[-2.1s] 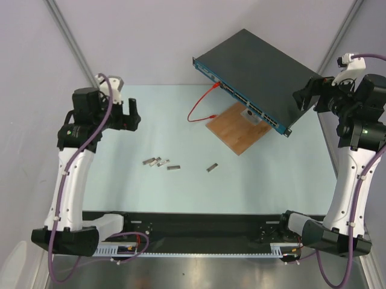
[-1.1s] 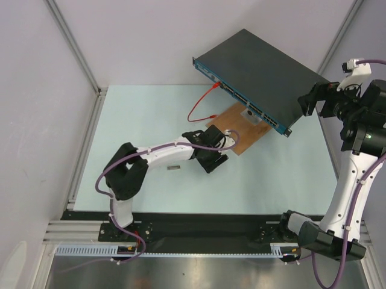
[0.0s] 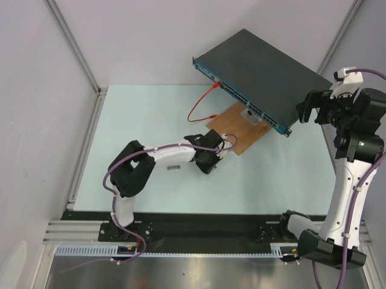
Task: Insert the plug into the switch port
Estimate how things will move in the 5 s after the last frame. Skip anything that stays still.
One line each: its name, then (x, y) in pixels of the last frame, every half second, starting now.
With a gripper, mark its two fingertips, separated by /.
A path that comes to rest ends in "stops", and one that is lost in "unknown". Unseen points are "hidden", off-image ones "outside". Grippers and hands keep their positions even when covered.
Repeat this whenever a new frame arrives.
silver transceiver plug: (212, 167) (210, 172) hidden hidden hidden (205, 163) (196, 163) (192, 163) (197, 162) (205, 149) (214, 113)
robot's left gripper: (208, 171)/(208, 172) (207, 172)/(208, 173) (202, 184)/(202, 185) (201, 185)/(201, 186) (195, 170)/(197, 180) (173, 134)/(182, 156) (186, 154)/(187, 169) (189, 160)/(189, 170) (190, 162)/(190, 165) (199, 153)/(200, 156) (210, 116)/(212, 118)
robot's right gripper: (298, 105)/(324, 103) (256, 126)/(274, 107) (220, 183)/(215, 157) (213, 185)/(209, 173) (210, 175)/(210, 174) (212, 165)/(212, 165) (202, 165)/(202, 165) (198, 166)/(198, 166) (198, 166)/(198, 166) (229, 116)/(236, 112) (302, 107)/(313, 115)

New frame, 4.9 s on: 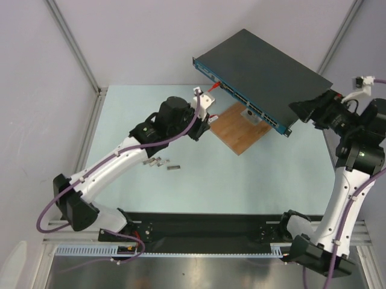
silver transceiver plug: (212, 120) (222, 94) (224, 93) (225, 91) (226, 90) (225, 90) (226, 89) (226, 89) hidden hidden (227, 88)
robot's left gripper: (207, 124)/(208, 126) (218, 99)/(220, 101) (219, 98)/(222, 100) (220, 96)/(223, 98) (221, 97)/(223, 98) (221, 94)/(223, 95) (221, 95)/(223, 96) (221, 95)/(223, 96) (224, 93)/(226, 94) (226, 92)/(228, 93) (220, 88)/(227, 93)
robot's right gripper: (291, 103)/(304, 108) (304, 117)/(311, 129) (291, 115)/(295, 122) (292, 117)/(295, 121) stops

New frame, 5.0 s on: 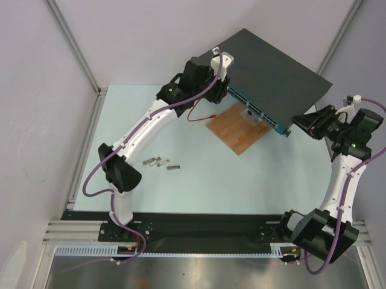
robot's left gripper: (219, 89)/(226, 93) (221, 92)/(221, 92) (224, 93)/(224, 93) (226, 91)/(226, 91) (227, 91)/(227, 91) (227, 90)/(227, 91) (194, 101)/(203, 111) (173, 148)/(179, 160) (169, 159)/(172, 170) (171, 160)/(173, 168) (172, 164)/(173, 169)
robot's right gripper: (293, 117)/(295, 120) (294, 117)/(295, 120) (294, 117)/(295, 120) (294, 117)/(295, 120) (294, 117)/(295, 119) (294, 117)/(296, 119) (295, 114)/(299, 121) (296, 112)/(307, 121) (292, 112)/(307, 115) (286, 114)/(302, 115) (281, 115)/(296, 115)

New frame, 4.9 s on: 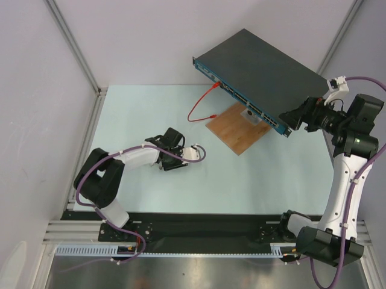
silver transceiver plug: hidden (174, 170) (192, 161) (198, 175) (191, 186) hidden (201, 166) (200, 162) stops
robot's left gripper: (172, 163)/(173, 169) (172, 171)/(172, 172) (189, 163)/(189, 164) (195, 177)/(195, 178) (194, 187)/(194, 188) (195, 188)/(195, 189) (189, 162)/(191, 172) (174, 139)/(179, 159) (189, 156)/(188, 169) (192, 160)/(191, 169) (195, 160)/(195, 166)
robot's right gripper: (281, 115)/(296, 115) (278, 116)/(293, 114) (260, 133)/(273, 119) (219, 189)/(216, 170) (205, 185)/(202, 173) (201, 184)/(200, 180) (206, 179)/(206, 179) (205, 164)/(205, 164) stops

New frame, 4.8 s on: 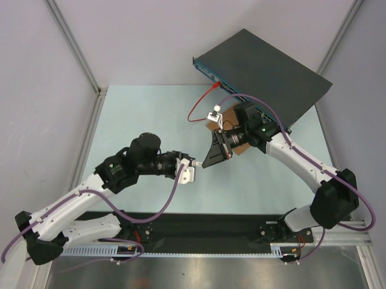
silver transceiver plug: (197, 163) (197, 163) (215, 138) (225, 110) (227, 96) (227, 94) stops
robot's left gripper: (195, 160)/(195, 167) (195, 160)/(195, 163) (209, 143)/(210, 145) (224, 113)/(226, 115) (221, 97)/(223, 99) stops
robot's right gripper: (203, 165)/(203, 165) (204, 163)/(204, 163) (253, 100)/(260, 98) (308, 104)/(315, 114) (294, 114)/(298, 125) (295, 117)/(296, 117) (296, 116)/(296, 116) (294, 114)/(297, 125) (288, 113)/(289, 120) stops

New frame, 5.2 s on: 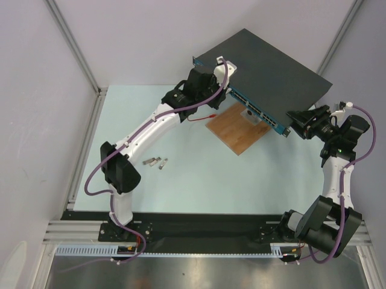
robot's left gripper: (222, 96)/(224, 97) (222, 97)/(224, 98) (223, 96)/(224, 98) (225, 95)/(227, 97) (229, 92)/(231, 94) (224, 93)/(229, 97) (220, 96)/(221, 96) (225, 95)/(225, 95) (229, 92)/(229, 92) stops

